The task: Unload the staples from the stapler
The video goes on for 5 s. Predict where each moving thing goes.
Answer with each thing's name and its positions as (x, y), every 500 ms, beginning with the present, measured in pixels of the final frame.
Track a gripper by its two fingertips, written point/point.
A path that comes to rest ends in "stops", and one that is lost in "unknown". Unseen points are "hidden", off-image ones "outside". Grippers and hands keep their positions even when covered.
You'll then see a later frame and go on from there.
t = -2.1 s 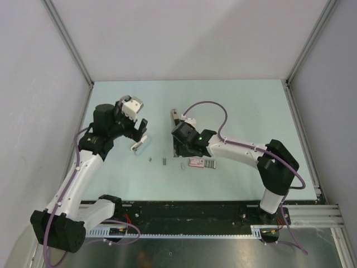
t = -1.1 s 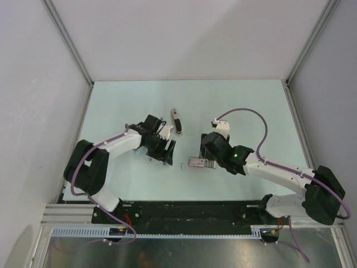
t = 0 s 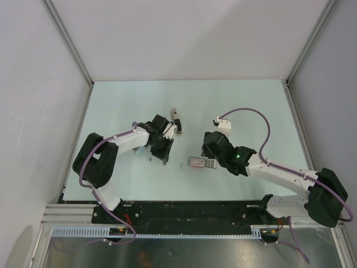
long staple strip: (165, 161) (169, 145) (177, 122) (180, 118) (180, 120) (180, 121) (179, 122) (179, 123) hidden hidden hidden
robot's left gripper: (164, 159)/(168, 161) (167, 158)/(168, 159) (178, 119)/(179, 119) (180, 115)/(181, 115) (180, 118)/(180, 118) (180, 120)/(180, 120) (179, 121)/(179, 121) (177, 119)/(178, 121) (163, 116)/(171, 120) (154, 131)/(164, 135) (153, 132)/(163, 137)
robot's right gripper: (203, 147)/(212, 148) (203, 145)/(211, 146) (189, 136)/(200, 134) (185, 127)/(190, 123) (178, 128)/(181, 125) (176, 127)/(178, 124) (175, 125)/(176, 124) (177, 126)/(177, 126) (194, 143)/(195, 143) (207, 160)/(209, 161) (206, 162)/(208, 163)

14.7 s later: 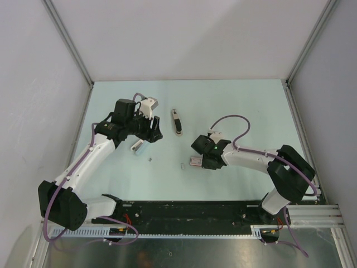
robot's left gripper: (153, 131)/(162, 136) (153, 131)/(162, 136) (153, 131)/(162, 136) (153, 131)/(162, 136) (151, 132)/(162, 138) (145, 131)/(157, 136) stops
robot's right gripper: (209, 166)/(209, 166) (209, 166)/(209, 166) (211, 168)/(211, 168) (211, 165)/(211, 165) (194, 166)/(201, 166) (177, 167)/(186, 165) (179, 167)/(185, 166) (183, 166)/(183, 166) (192, 155)/(192, 155) (210, 159)/(210, 159) (213, 158)/(213, 158)

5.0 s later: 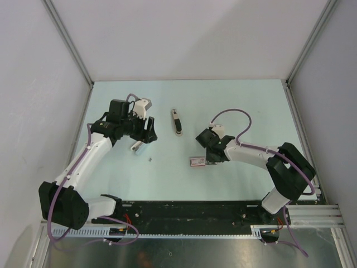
short staple strip: hidden hidden hidden hidden (214, 161) (214, 161) (214, 161) (213, 161) (212, 160) (208, 161) (205, 162)
robot's left gripper: (146, 133)/(157, 138) (146, 133)/(157, 138) (146, 133)/(157, 138) (146, 133)/(157, 138) (146, 133)/(157, 138) (152, 137)/(162, 142) (170, 150)/(177, 158) (180, 155)/(184, 164) (183, 153)/(187, 161) stops
robot's right gripper: (213, 158)/(214, 158) (214, 158)/(214, 158) (214, 159)/(215, 159) (213, 159)/(215, 159) (213, 156)/(215, 157) (218, 156)/(220, 156) (219, 159)/(222, 160) (216, 158)/(218, 159) (215, 158)/(216, 159) (210, 159)/(211, 160) (206, 162)/(208, 162)

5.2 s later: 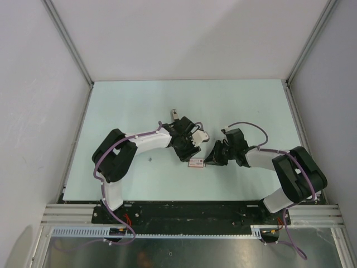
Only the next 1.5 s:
robot's left gripper: (184, 152)/(189, 161) (184, 152)/(188, 161) (176, 141)/(183, 152) (130, 115)/(146, 125)
robot's right gripper: (204, 162)/(205, 162) (203, 163)/(204, 164) (205, 157)/(214, 162) (203, 142)/(219, 145)

